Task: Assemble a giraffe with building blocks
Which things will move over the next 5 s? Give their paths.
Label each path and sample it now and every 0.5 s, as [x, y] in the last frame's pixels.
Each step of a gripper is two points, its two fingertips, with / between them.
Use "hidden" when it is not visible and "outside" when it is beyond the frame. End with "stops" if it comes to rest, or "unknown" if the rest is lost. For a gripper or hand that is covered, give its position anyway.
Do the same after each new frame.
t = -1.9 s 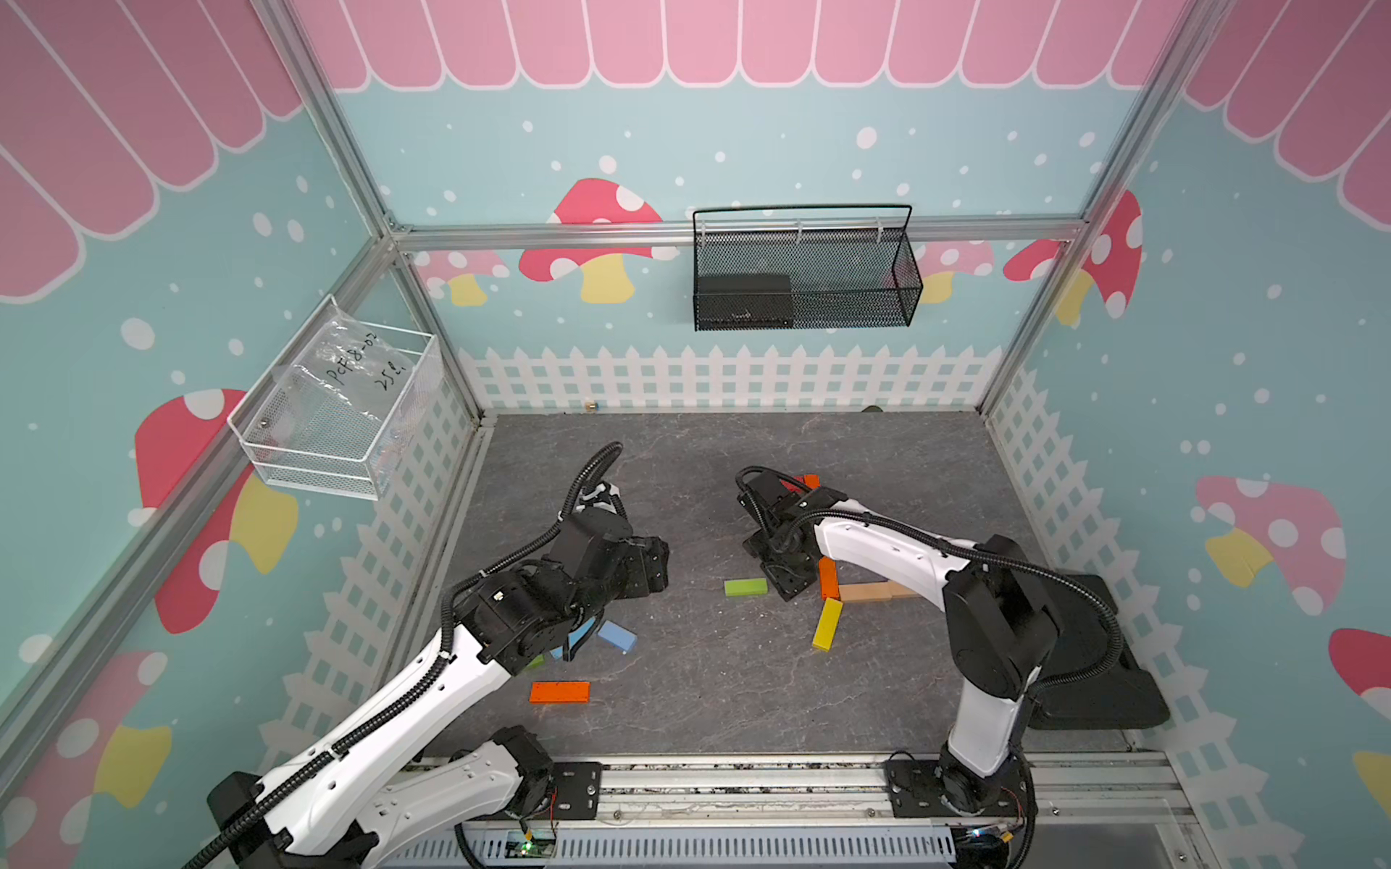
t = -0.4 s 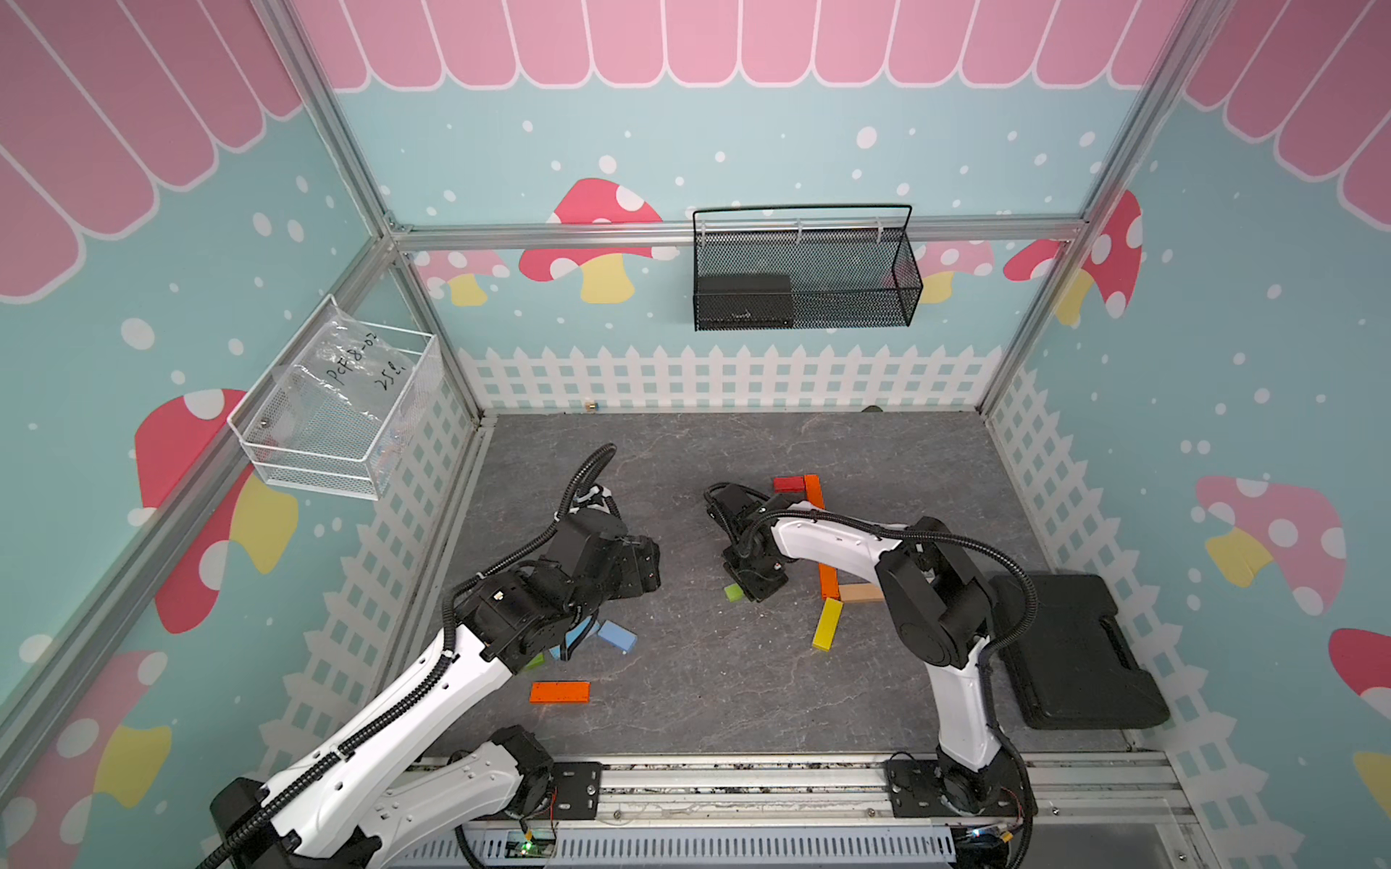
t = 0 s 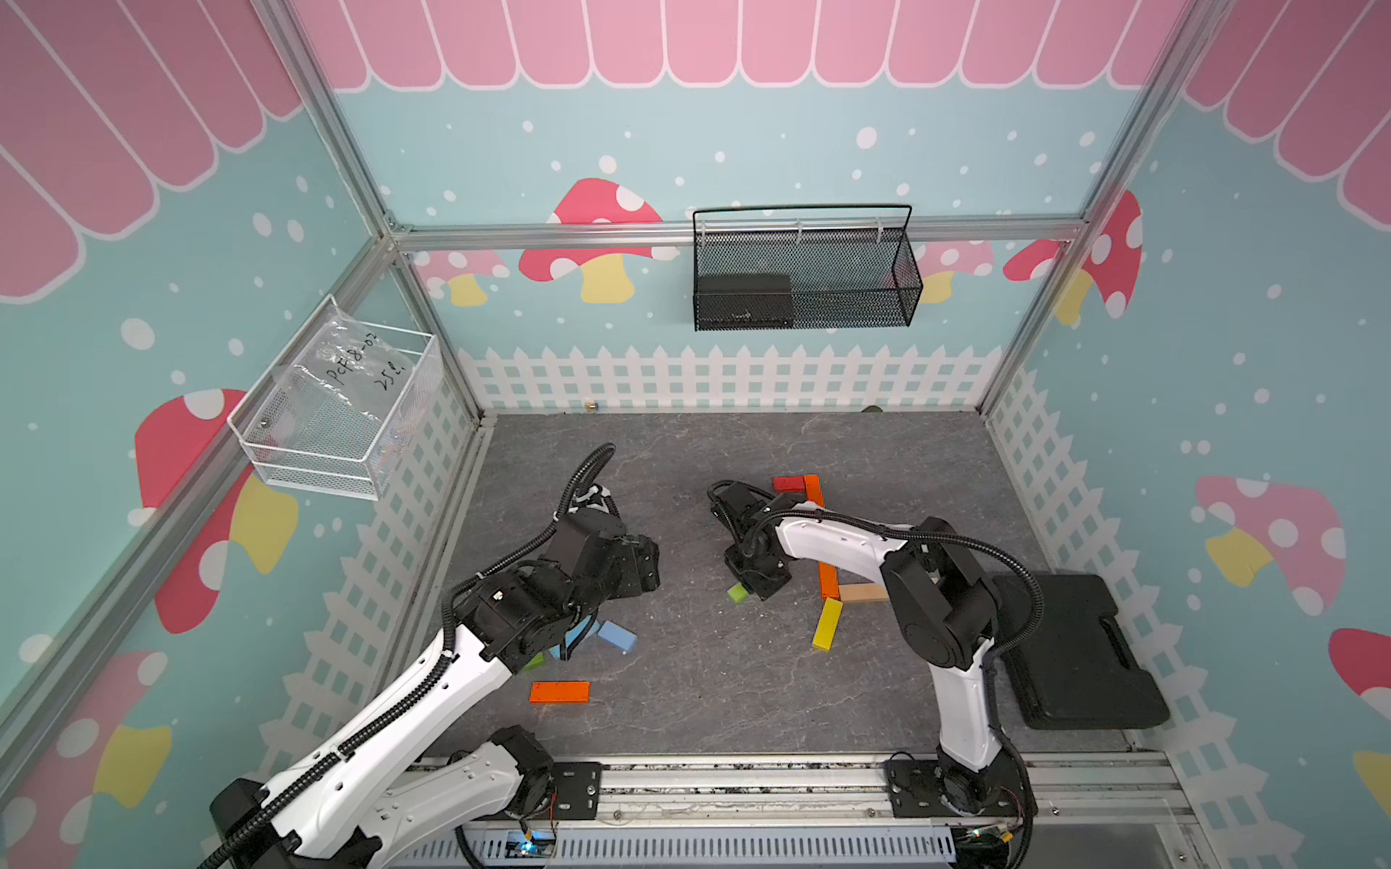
long lime green block: [748, 584] hidden hidden hidden hidden hidden hidden hidden [965, 617] stops
robot's left gripper: [606, 556]/[657, 550] [619, 552]/[668, 547] [676, 560]/[722, 559] [695, 552]/[740, 552] [707, 551]/[750, 553] [706, 556]/[749, 559] stops
robot's right gripper: [749, 582]/[752, 586] [792, 521]/[802, 523] [900, 517]/[912, 516] [930, 559]/[939, 552] [935, 650]/[942, 641] [953, 644]/[960, 636] [948, 625]/[955, 618] stops

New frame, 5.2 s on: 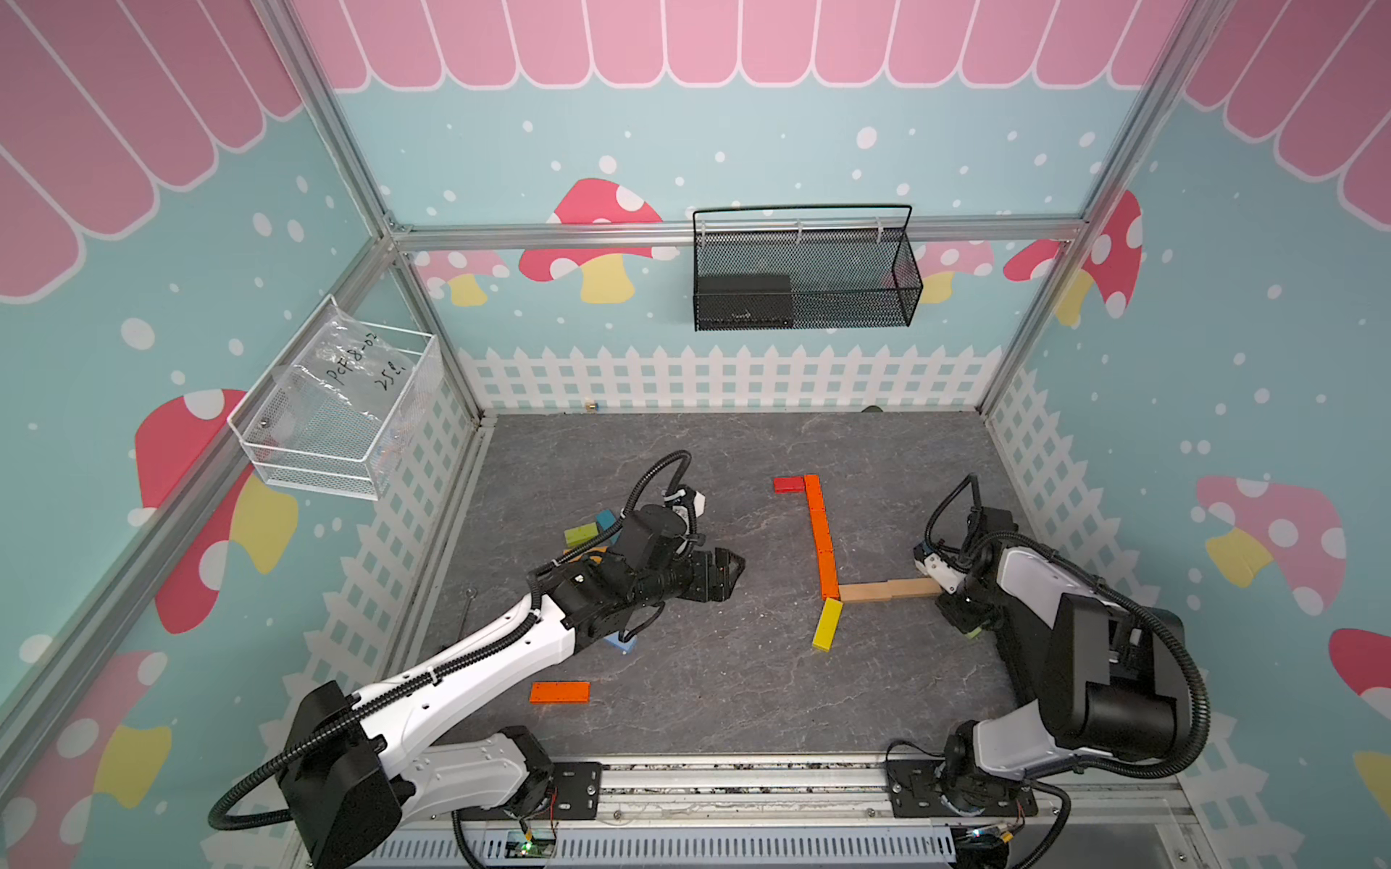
robot's left gripper: [700, 559]/[744, 565] [700, 558]/[744, 565] [700, 558]/[744, 564] [700, 558]/[743, 564] [700, 558]/[743, 564] [699, 557]/[743, 564] [699, 557]/[743, 564] [696, 557]/[741, 563] [670, 547]/[719, 550] [605, 549]/[655, 538] [577, 548]/[622, 527]
robot's right gripper: [952, 621]/[963, 614] [950, 620]/[961, 613] [948, 616]/[959, 608] [948, 612]/[960, 603] [945, 612]/[958, 602] [943, 609]/[960, 597] [937, 605]/[960, 589] [916, 537]/[965, 514] [883, 470]/[947, 453] [864, 529]/[921, 523] [843, 549]/[895, 548]

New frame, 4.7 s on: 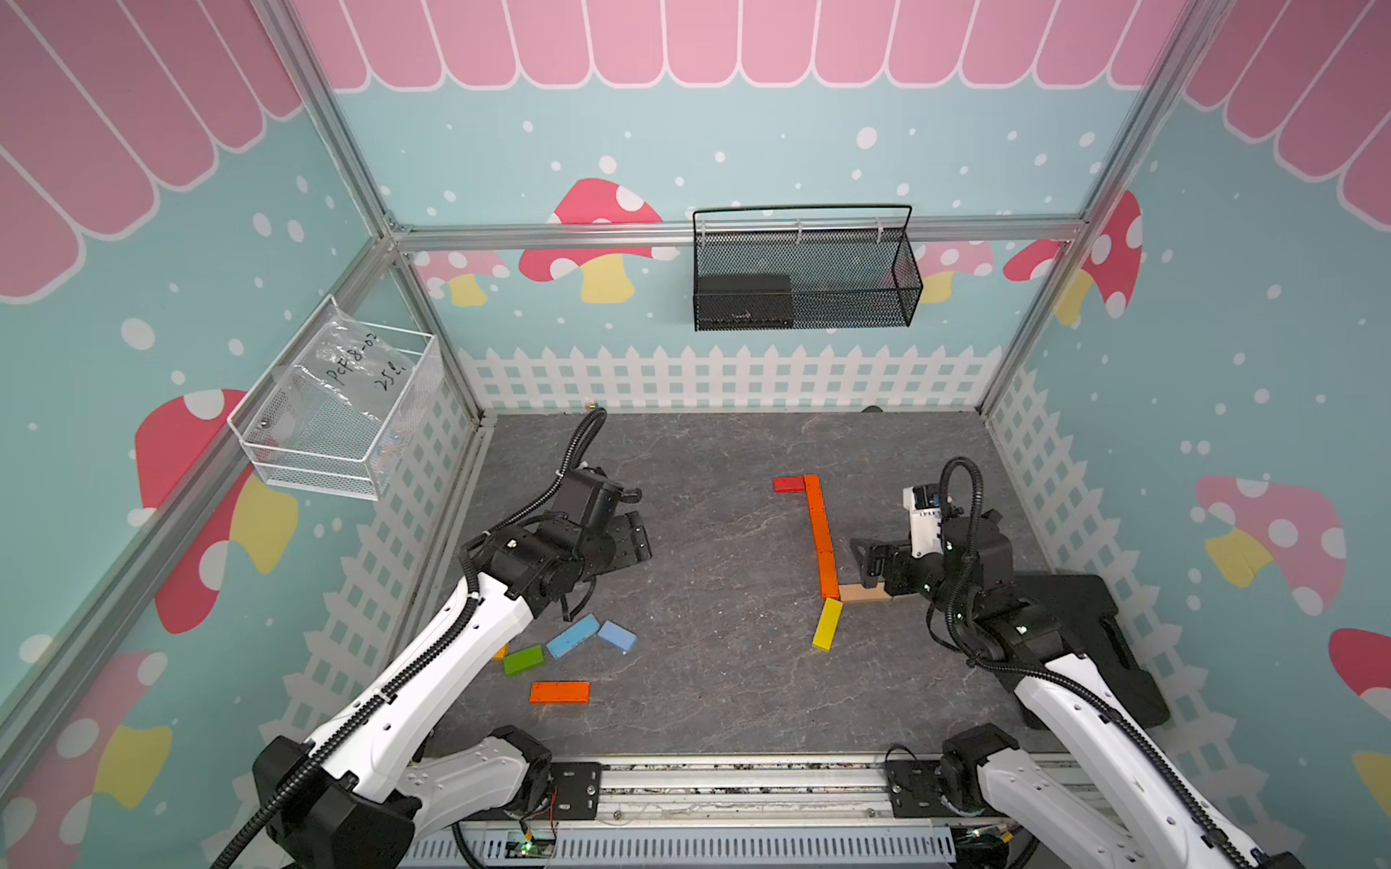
short lime green block: hidden hidden hidden [580, 533] [580, 534] [578, 525] [599, 515] [636, 508] [657, 501] stops
robot's left gripper: [595, 548]/[644, 534] [567, 553]/[608, 529] [560, 542]/[596, 523] [559, 535]/[595, 522] [565, 541]/[602, 529] [570, 540]/[597, 532] [616, 468]/[647, 464] [658, 503]/[685, 503] [644, 495]/[670, 493] stops
robot's right gripper: [853, 541]/[908, 536] [823, 555]/[874, 552] [774, 571]/[822, 558] [770, 562]/[819, 546] stops

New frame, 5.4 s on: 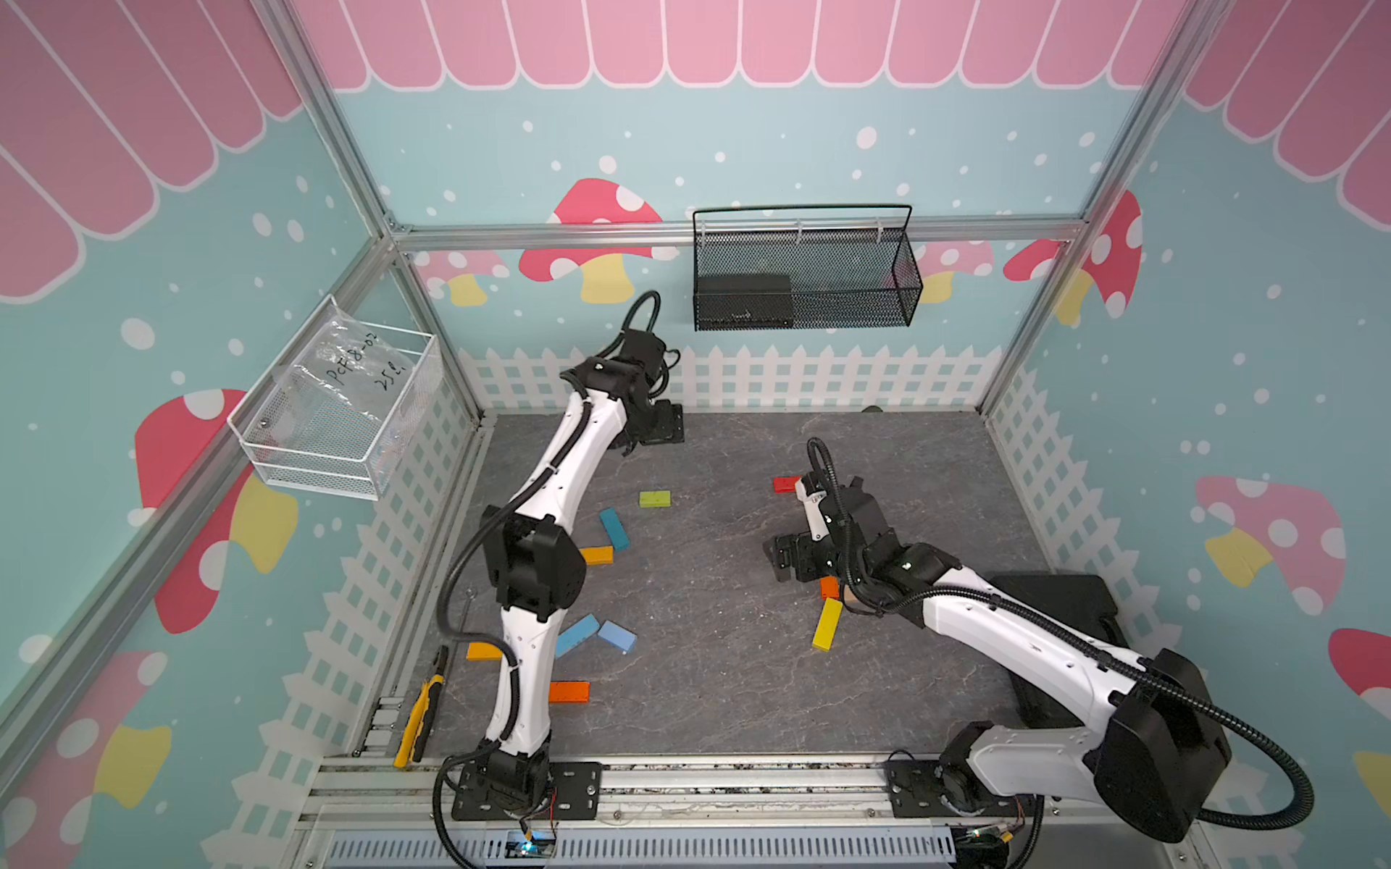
teal block: [613, 528] [613, 528] [613, 528] [613, 528] [613, 528] [614, 527] [646, 521] hidden hidden hidden hidden
robot's left gripper: [628, 438]/[675, 434] [522, 481]/[577, 463] [491, 532]/[543, 506] [506, 544]/[553, 517] [508, 543]/[555, 517] [510, 541]/[556, 515] [523, 540]/[568, 515] [569, 551]/[605, 527] stops
robot's right gripper: [765, 545]/[816, 533] [683, 542]/[728, 525] [621, 539]/[653, 520] [607, 536]/[633, 521] [608, 538]/[630, 524] [615, 533]/[628, 526] [643, 531]/[659, 524] [665, 560]/[680, 558] [678, 548]/[693, 549] [668, 521]/[690, 524] [666, 522]/[692, 525]

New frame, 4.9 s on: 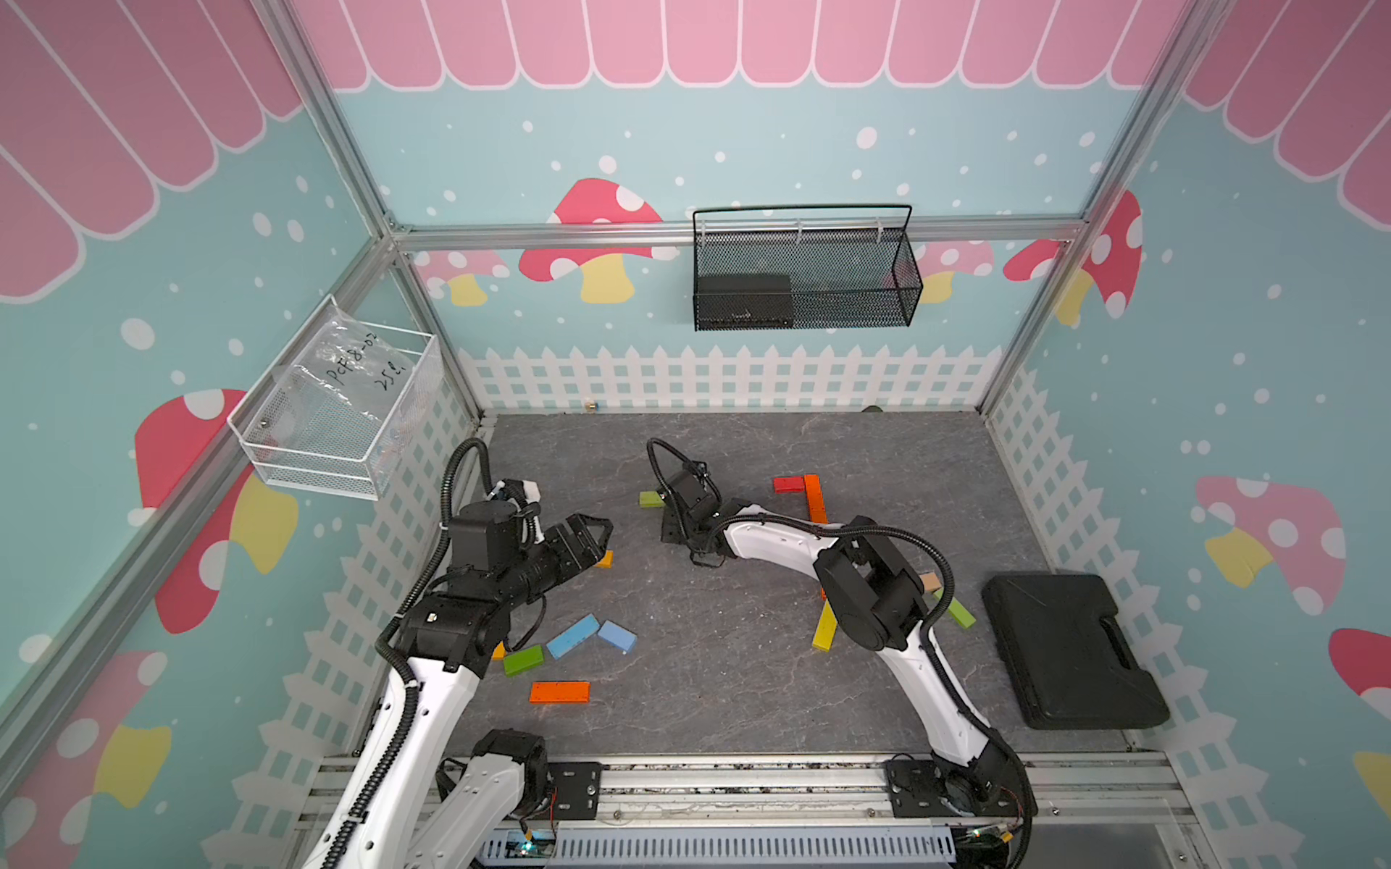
robot's left gripper: [574, 547]/[610, 525] [577, 549]/[614, 527] [578, 550]/[614, 528] [578, 551]/[615, 529] [584, 554]/[620, 533] [655, 562]/[686, 554] [664, 529]/[696, 526] [671, 524]/[684, 524] stops
robot's right gripper: [667, 522]/[692, 525] [666, 521]/[690, 523] [664, 517]/[686, 519] [661, 515]/[693, 514] [683, 461]/[718, 462] [750, 484]/[784, 486] [787, 485]/[822, 488] stops

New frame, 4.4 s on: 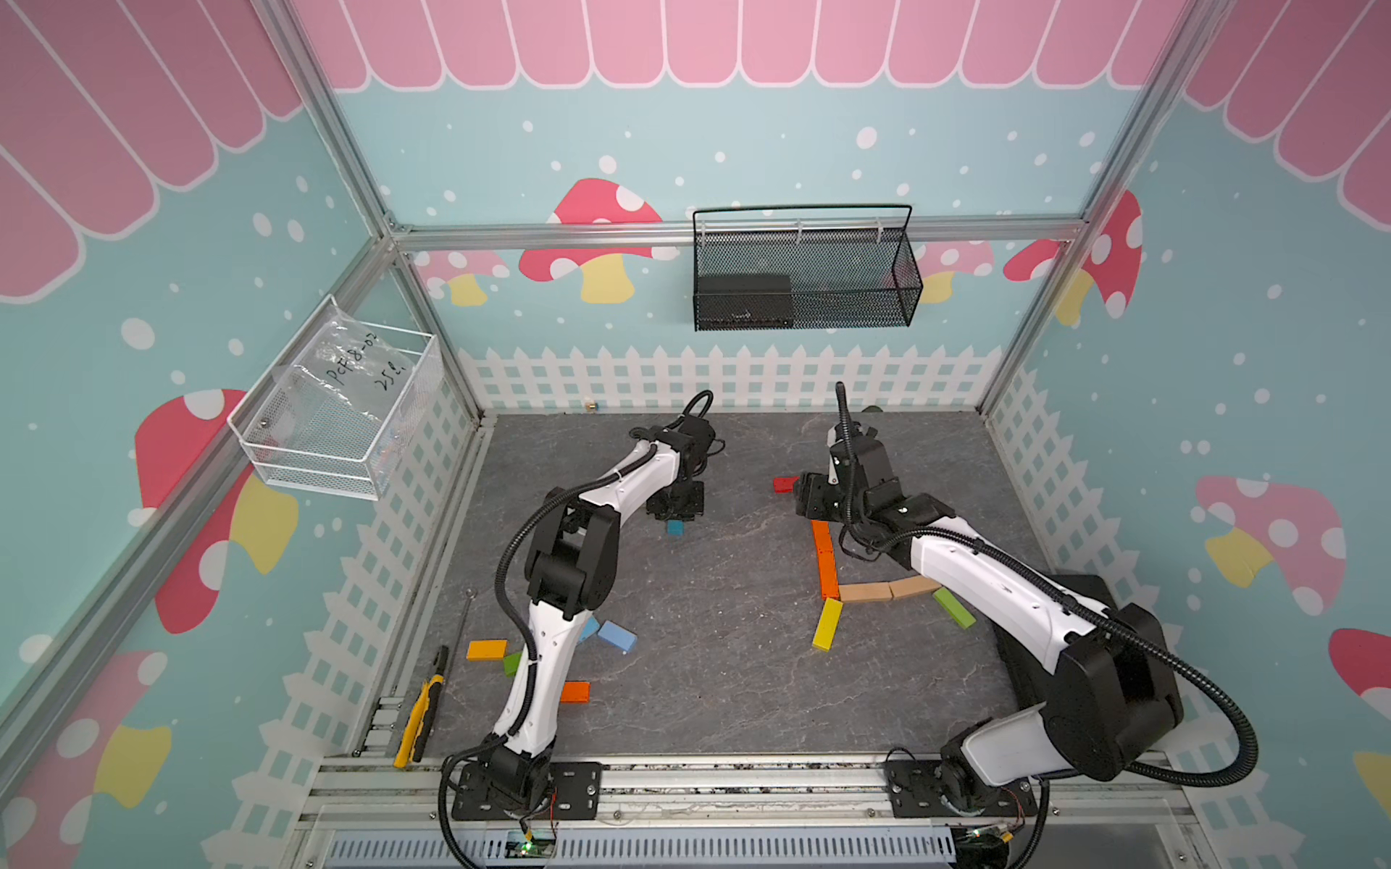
amber block: hidden hidden hidden hidden [587, 556] [587, 556] [587, 556] [590, 558] [603, 553] [645, 543] [662, 561]
robot's left gripper: [670, 518]/[683, 518] [667, 517]/[679, 517] [659, 517]/[676, 517] [655, 515]/[681, 515] [576, 491]/[615, 480] [565, 564]/[608, 540] [578, 577]/[612, 546] [580, 575]/[597, 560] [611, 561]/[623, 555] [636, 542]/[650, 539] [657, 569]/[671, 569]
robot's right gripper: [796, 485]/[830, 489] [797, 484]/[831, 489] [797, 484]/[831, 488] [797, 484]/[831, 488] [796, 483]/[830, 487] [779, 495]/[812, 497] [779, 498]/[812, 498] [778, 497]/[812, 497] [785, 503]/[819, 504] [767, 509]/[795, 512] [777, 491]/[806, 495]

